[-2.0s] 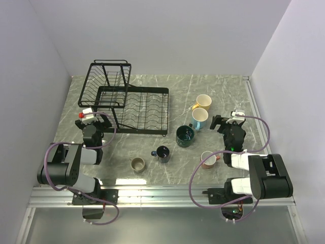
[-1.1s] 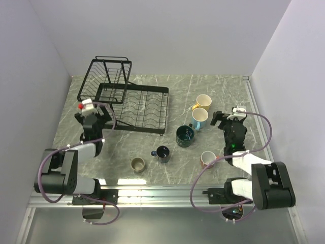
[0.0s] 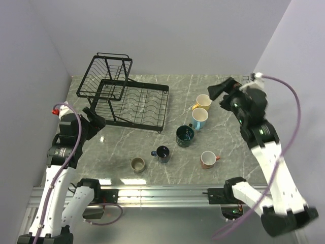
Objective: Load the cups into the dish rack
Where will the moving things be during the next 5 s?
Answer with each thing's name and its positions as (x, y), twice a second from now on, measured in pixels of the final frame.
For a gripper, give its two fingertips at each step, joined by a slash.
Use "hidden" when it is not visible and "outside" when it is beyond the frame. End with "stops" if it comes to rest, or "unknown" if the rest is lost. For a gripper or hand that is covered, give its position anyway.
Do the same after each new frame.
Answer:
light blue mug: (200, 118) (200, 118) (200, 118) (200, 118) (200, 115) (192, 100) (167, 87) (155, 86) (151, 85) (145, 87) (144, 82)
robot's left gripper: (90, 130)/(103, 119) (90, 139)/(105, 129) (88, 144)/(104, 135) (87, 145)/(103, 136) (83, 140)/(100, 130) (103, 103)/(112, 97) (124, 93)/(122, 85) (138, 90)/(135, 85) (133, 86)/(139, 79) (144, 93)/(146, 87) (143, 88)/(145, 83)
robot's right gripper: (209, 88)/(223, 96) (205, 116)/(216, 122) (204, 119)/(211, 122) (207, 121)/(207, 121) (210, 119)/(210, 119) (197, 98)/(197, 98) (170, 91)/(170, 91) (158, 90)/(158, 90) (154, 90)/(154, 90) (148, 89)/(148, 89) (147, 86)/(147, 86)

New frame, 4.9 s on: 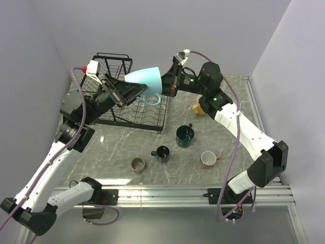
light blue mug: (144, 83) (146, 82) (147, 82) (151, 85) (137, 78) (114, 74) (101, 79) (102, 83) (104, 84) (102, 85) (101, 86)
robot's left gripper: (144, 89)/(146, 84) (134, 83)/(138, 78) (136, 82)/(140, 78) (139, 82)/(143, 78) (123, 72)/(131, 67) (97, 57)/(112, 53) (90, 72)/(104, 69) (90, 75)/(104, 72) (95, 77)/(110, 77) (87, 79)/(107, 76) (76, 78)/(96, 70)
robot's right gripper: (147, 87)/(147, 87) (150, 86)/(150, 86) (150, 86)/(150, 86) (151, 83)/(151, 89) (172, 85)/(172, 92) (177, 111)/(180, 115) (178, 115)/(184, 119) (177, 114)/(183, 118) (178, 115)/(184, 119) (178, 116)/(184, 119) (183, 99)/(192, 103)

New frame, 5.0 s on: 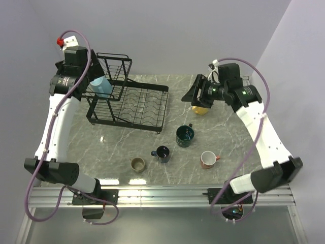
yellow mug: (203, 104) (203, 104) (203, 104) (203, 105) (194, 92) (184, 83) (182, 79) (179, 76) (179, 75) (178, 74) (157, 58)
robot's left gripper: (76, 78)/(97, 70) (82, 77)/(102, 68) (89, 74)/(109, 65) (91, 71)/(111, 64) (111, 54)/(128, 46) (152, 67)/(155, 56) (167, 71)/(167, 61) (169, 75)/(168, 66) (173, 75)/(172, 67) (174, 75)/(174, 67) (149, 52)/(151, 45)
robot's right gripper: (183, 99)/(192, 104) (195, 97)/(205, 101) (194, 97)/(203, 100) (198, 102)/(198, 102) (190, 87)/(190, 87) (183, 73)/(183, 73) (185, 71)/(185, 71) (186, 72)/(186, 72) (187, 70)/(187, 70) (189, 69)/(189, 70) (194, 69)/(197, 73)

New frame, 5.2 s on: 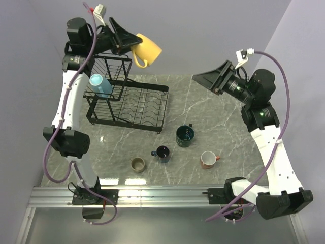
yellow mug: (146, 50) (117, 49) (110, 59) (110, 69) stops
dark blue mug: (162, 154) (162, 154) (162, 154) (162, 154) (162, 154) (162, 154) (162, 154) (162, 154) (162, 154) (162, 154) (168, 139)
robot's left gripper: (137, 45)/(141, 39) (105, 46)/(115, 39) (93, 50)/(105, 45) (97, 62)/(110, 59) (99, 62)/(112, 61) (95, 58)/(113, 56) (71, 35)/(92, 29) (104, 35)/(126, 33) (149, 86)/(168, 89) (140, 84)/(160, 87) (142, 86)/(161, 87)
robot's right gripper: (194, 76)/(198, 79) (192, 90)/(196, 95) (192, 95)/(197, 99) (190, 96)/(195, 101) (188, 97)/(193, 101) (188, 97)/(192, 102) (176, 100)/(184, 102) (167, 146)/(176, 144) (166, 148)/(173, 146) (166, 153)/(167, 153) (171, 144)/(172, 144)

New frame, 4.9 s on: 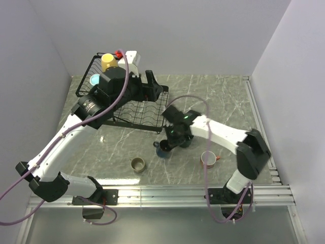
dark blue mug: (164, 148) (181, 103) (181, 94) (179, 93) (178, 93) (177, 93) (176, 93) (175, 93) (175, 94) (172, 91) (167, 82)
robot's left gripper: (142, 86)/(161, 88) (155, 90)/(162, 89) (164, 94)/(169, 93) (168, 92)/(170, 93) (170, 93)/(173, 93) (171, 95)/(176, 94) (169, 92)/(174, 92) (169, 93)/(173, 92) (169, 93)/(173, 93) (163, 88)/(169, 87) (157, 78)/(168, 77)
robot's right gripper: (170, 147)/(171, 147) (185, 104)/(186, 104) (182, 98)/(182, 98) (179, 99)/(178, 99) (178, 99)/(178, 99) (177, 99)/(177, 99) (176, 99)/(176, 99) (176, 99)/(175, 100) (175, 99)/(175, 100) (176, 99)/(176, 106) (188, 116)/(191, 121)

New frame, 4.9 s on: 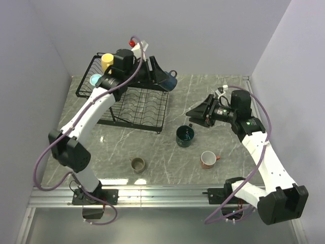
dark blue mug: (167, 81) (163, 90) (158, 95) (159, 97) stops
dark green mug: (185, 136) (185, 136) (185, 136) (185, 136) (185, 136) (185, 136) (185, 136) (185, 136) (184, 136) (183, 132) (187, 122)
robot's left gripper: (158, 78)/(168, 77) (155, 87)/(166, 87) (151, 89)/(162, 90) (152, 95)/(163, 98) (155, 93)/(165, 96) (154, 90)/(167, 94) (153, 85)/(168, 88) (152, 83)/(168, 83) (150, 89)/(167, 90) (151, 91)/(168, 92) (155, 99)/(167, 96)
robot's right gripper: (187, 113)/(189, 119) (195, 128)/(199, 132) (200, 132)/(205, 136) (201, 132)/(206, 137) (201, 134)/(206, 138) (201, 134)/(206, 138) (202, 138)/(207, 142) (195, 137)/(201, 140) (187, 136)/(192, 137) (191, 136)/(191, 136) (197, 121)/(197, 121)

